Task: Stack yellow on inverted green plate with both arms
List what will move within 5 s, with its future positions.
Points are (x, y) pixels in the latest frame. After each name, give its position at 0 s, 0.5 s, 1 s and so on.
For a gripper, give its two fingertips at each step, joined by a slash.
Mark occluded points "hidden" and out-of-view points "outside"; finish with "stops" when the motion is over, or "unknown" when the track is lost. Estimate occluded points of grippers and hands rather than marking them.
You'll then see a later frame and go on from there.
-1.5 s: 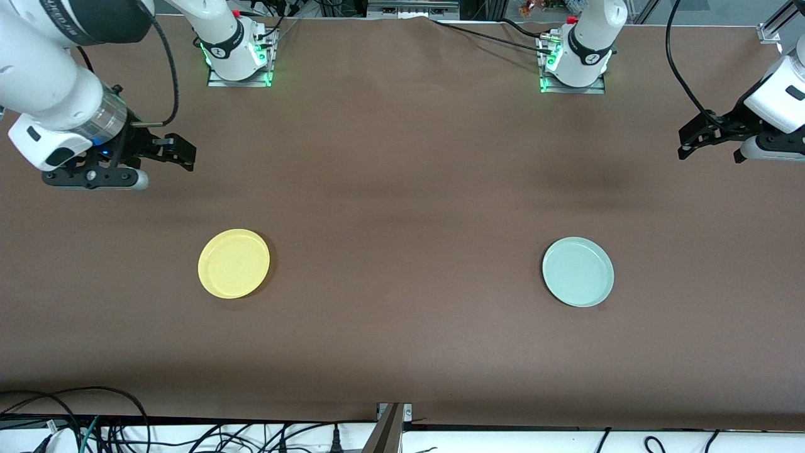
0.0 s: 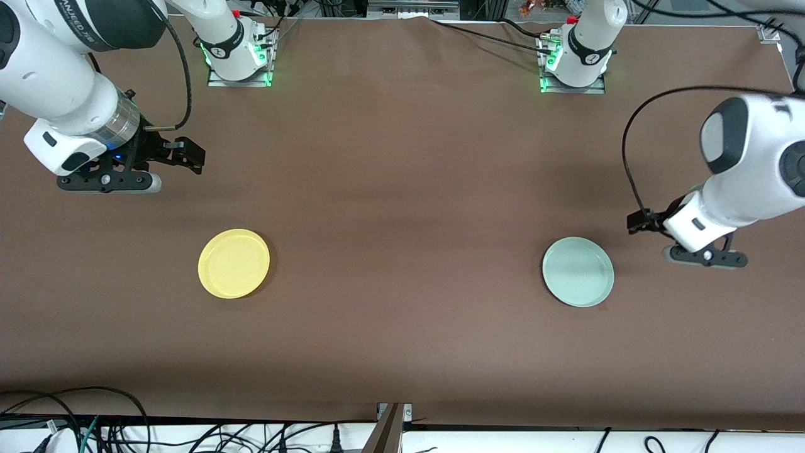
green plate: (577, 272) (577, 272) (577, 272) (577, 272) (569, 273) (558, 264) (527, 247) (475, 225) (445, 210) (428, 206) (397, 201)
robot's left gripper: (632, 228)/(674, 233) (607, 256)/(644, 266) (600, 283)/(633, 295) (597, 287)/(620, 296) (595, 291)/(598, 292) (594, 289)/(595, 290) (555, 268)/(557, 269) (476, 223)/(478, 223) (451, 205)/(452, 205) (425, 209)/(431, 209) (365, 201)/(392, 207)
robot's right gripper: (148, 171)/(197, 170) (148, 164)/(196, 164) (148, 166)/(197, 166) (148, 167)/(197, 167) (148, 168)/(197, 167) (148, 168)/(197, 168) (147, 169)/(196, 169) (132, 179)/(180, 176) (116, 209)/(163, 202) (145, 256)/(185, 249) (171, 278)/(207, 272)

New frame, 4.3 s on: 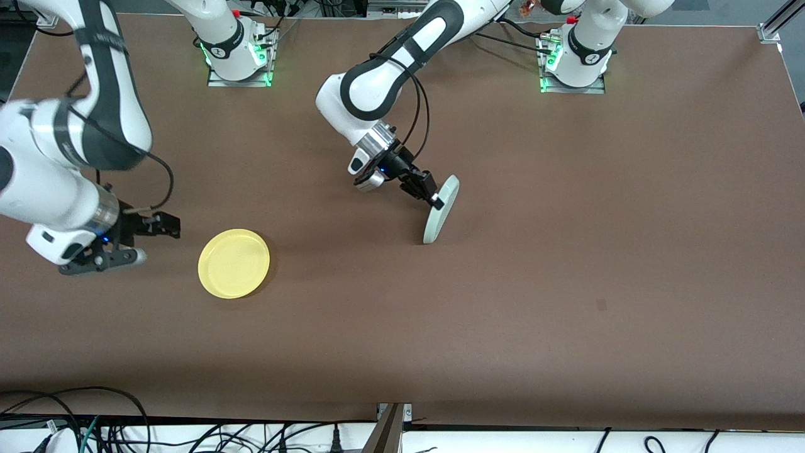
green plate: (440, 209) (402, 201) (402, 206) stops
yellow plate: (234, 263) (234, 263) (234, 263) (231, 264) (253, 258) (311, 236) (364, 212) (414, 190) (406, 195) (405, 201) (406, 202)
robot's left gripper: (441, 208)/(443, 207) (379, 201)/(399, 205) (355, 212)/(387, 219) (391, 222)/(429, 222) (500, 237)/(547, 232) (608, 212)/(656, 204) (649, 172)/(698, 171) (651, 181)/(699, 182) (649, 180)/(697, 182) stops
robot's right gripper: (133, 242)/(175, 234) (165, 275)/(201, 269) (181, 280)/(212, 275) (196, 276)/(206, 275) (217, 261)/(219, 261) (276, 235)/(279, 235) (350, 204)/(352, 204) (381, 183)/(384, 184) (374, 189)/(376, 189) (373, 194)/(375, 195) (357, 200)/(379, 203)

